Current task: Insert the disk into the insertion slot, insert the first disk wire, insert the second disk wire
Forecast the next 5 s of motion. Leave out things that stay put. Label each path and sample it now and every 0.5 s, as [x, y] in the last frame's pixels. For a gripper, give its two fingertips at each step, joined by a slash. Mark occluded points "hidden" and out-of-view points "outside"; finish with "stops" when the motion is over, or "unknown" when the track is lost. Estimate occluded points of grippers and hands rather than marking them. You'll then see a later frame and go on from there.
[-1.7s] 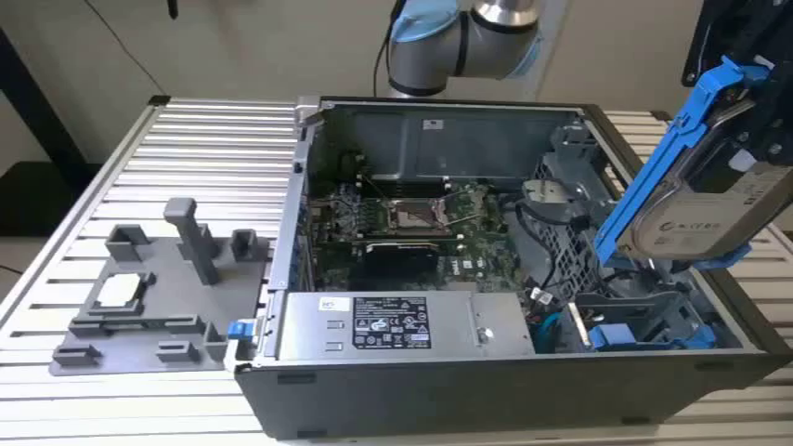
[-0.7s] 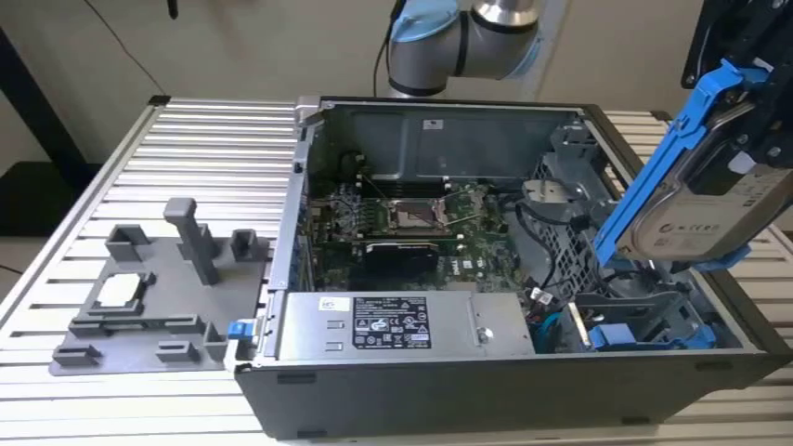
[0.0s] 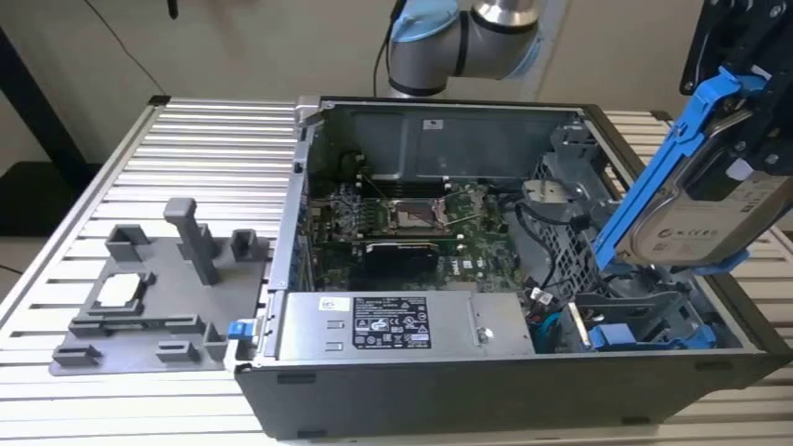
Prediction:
hard disk in blue caddy: [717, 185] [716, 188] [714, 194] [711, 201] [706, 212] [700, 222] [694, 232] [688, 239] [681, 249] [677, 256] [674, 260]
gripper: [682, 173]/[702, 196] [681, 178]/[701, 201] [680, 185]/[700, 208] [678, 195]/[697, 218] [677, 203]/[696, 227] [674, 212]/[692, 235] [669, 220]/[687, 244] [664, 229]/[681, 252] [659, 237]/[676, 260] [656, 243]/[672, 267] [653, 248]/[669, 271]

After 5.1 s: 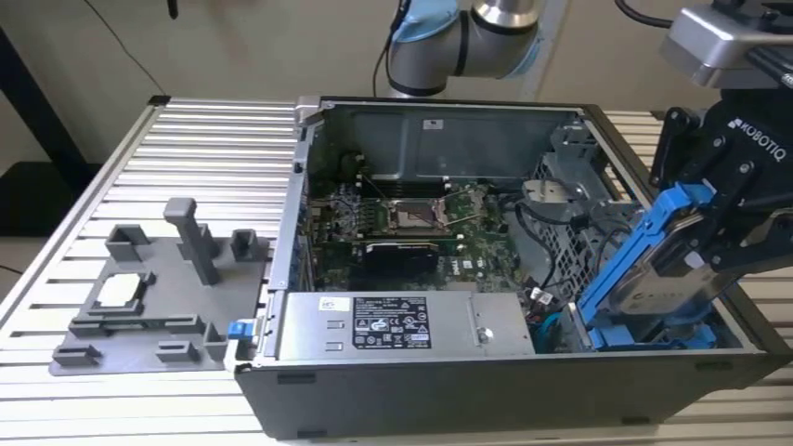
hard disk in blue caddy: [674, 261] [672, 264] [669, 268] [665, 272] [662, 276] [658, 282] [655, 287] stops
gripper: [653, 248]/[669, 272] [654, 251]/[670, 274] [651, 254]/[666, 277] [647, 256]/[662, 279] [642, 260]/[656, 283] [636, 266]/[650, 289] [632, 272]/[645, 295] stops

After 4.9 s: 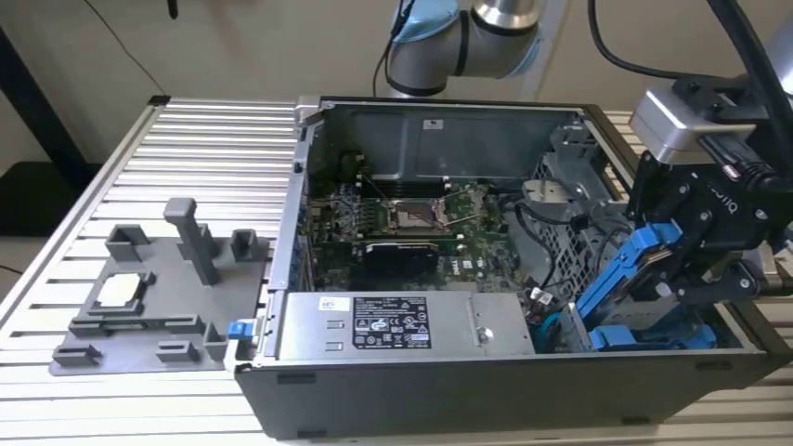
hard disk in blue caddy: [653, 289] [653, 292] [652, 294] [651, 294] [647, 297] [635, 310] [613, 338] stops
gripper: [631, 273]/[644, 296] [631, 267]/[649, 297] [632, 265]/[650, 296] [632, 270]/[645, 292] [626, 271]/[639, 293] [621, 274]/[634, 297] [617, 272]/[634, 302] [624, 263]/[642, 292] [635, 262]/[653, 291] [643, 261]/[662, 290] [648, 260]/[668, 289]

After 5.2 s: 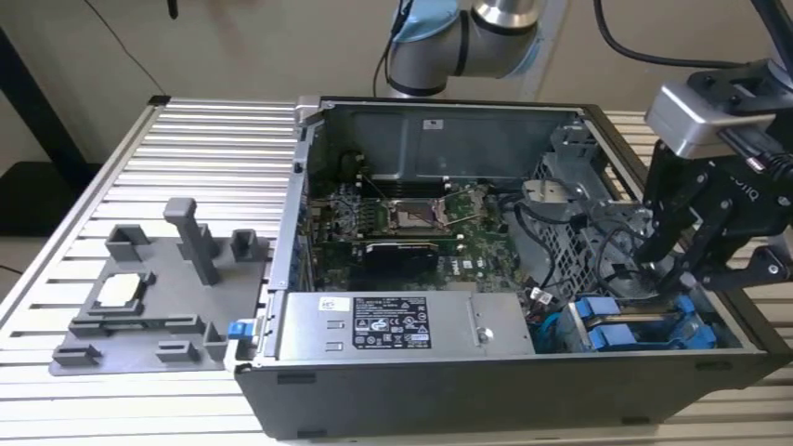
gripper: [649, 259]/[669, 288] [650, 257]/[670, 285] [654, 254]/[675, 282] [656, 252]/[678, 280] [658, 250]/[679, 277] [660, 248]/[681, 275] [666, 247]/[688, 274] [675, 246]/[698, 273] stops

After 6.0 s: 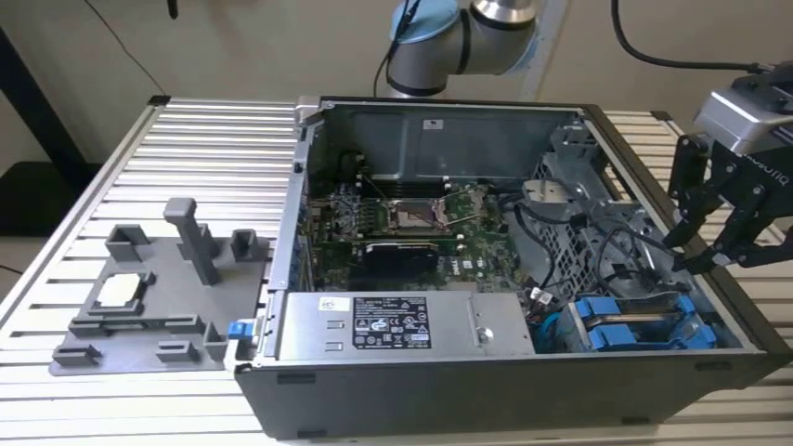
gripper: [675, 244]/[698, 268] [675, 244]/[698, 268] [679, 249]/[693, 264] [681, 252]/[691, 261] [682, 253]/[690, 260] [678, 258]/[686, 265] [675, 265]/[682, 273] [670, 271]/[677, 279] [668, 275]/[676, 283] stops

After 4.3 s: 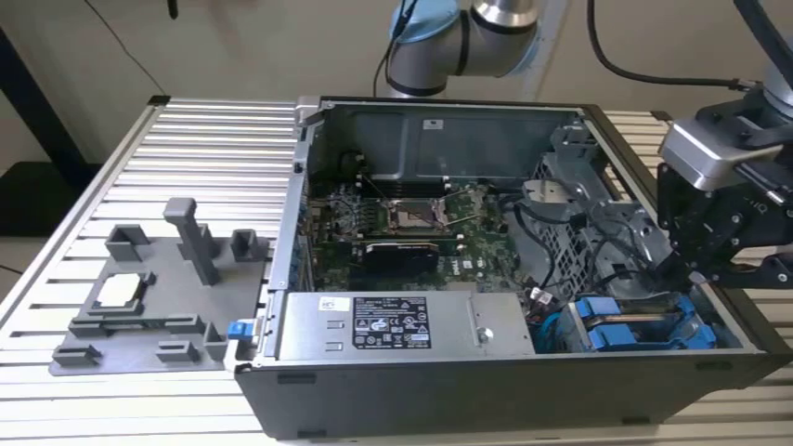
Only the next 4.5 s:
gripper: [670, 276]/[677, 284] [669, 279]/[676, 287] [666, 278]/[673, 287] [664, 277]/[670, 286] [663, 279]/[669, 288] [662, 282]/[668, 291] [664, 287]/[670, 295] stops

